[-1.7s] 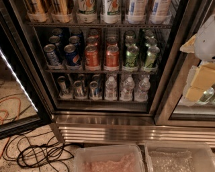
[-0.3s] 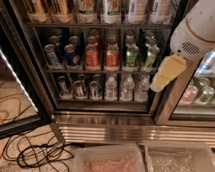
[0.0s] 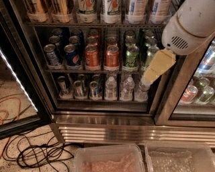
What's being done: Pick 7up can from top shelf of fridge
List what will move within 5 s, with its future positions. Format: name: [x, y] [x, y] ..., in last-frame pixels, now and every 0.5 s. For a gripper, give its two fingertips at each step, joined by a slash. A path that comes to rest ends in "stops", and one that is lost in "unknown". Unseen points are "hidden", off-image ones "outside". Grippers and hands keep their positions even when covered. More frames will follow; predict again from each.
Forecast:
robot gripper with yellow fingers: [144, 83]/[153, 70] [140, 80]/[149, 68] [134, 73]/[144, 62] [126, 63]/[137, 54] [118, 52]/[130, 47] [108, 44]/[121, 39] [97, 36]/[113, 32] [98, 28]/[116, 24] [101, 21]/[119, 17] [103, 20]/[121, 16] [104, 18]/[122, 14]

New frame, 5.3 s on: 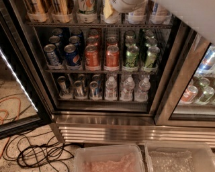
robot gripper with yellow fingers: [105, 18]/[123, 13] [104, 16]/[123, 12] [102, 14]/[124, 9] [99, 11]/[124, 7] [99, 10]/[124, 5] [99, 7]/[124, 2] [100, 3]/[122, 0] [102, 3]/[122, 0] [102, 3]/[122, 0] [102, 3]/[123, 0] [104, 2]/[123, 0]

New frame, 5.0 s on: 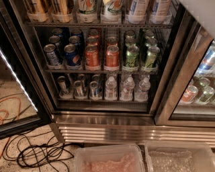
white 7up can: [113, 6] [113, 3] [112, 2] [111, 3] [111, 3] [119, 8] [133, 22] [134, 26] [133, 32] [126, 55] [118, 76]
robot gripper with yellow fingers: [104, 2]/[123, 0] [105, 1]/[123, 0] [105, 0]/[123, 0] [104, 0]/[122, 0] [105, 0]/[122, 0] [113, 4]/[130, 4] [127, 17]/[145, 17] [128, 21]/[147, 21] [126, 28]/[145, 28] [120, 49]/[139, 49] [111, 70]/[131, 71]

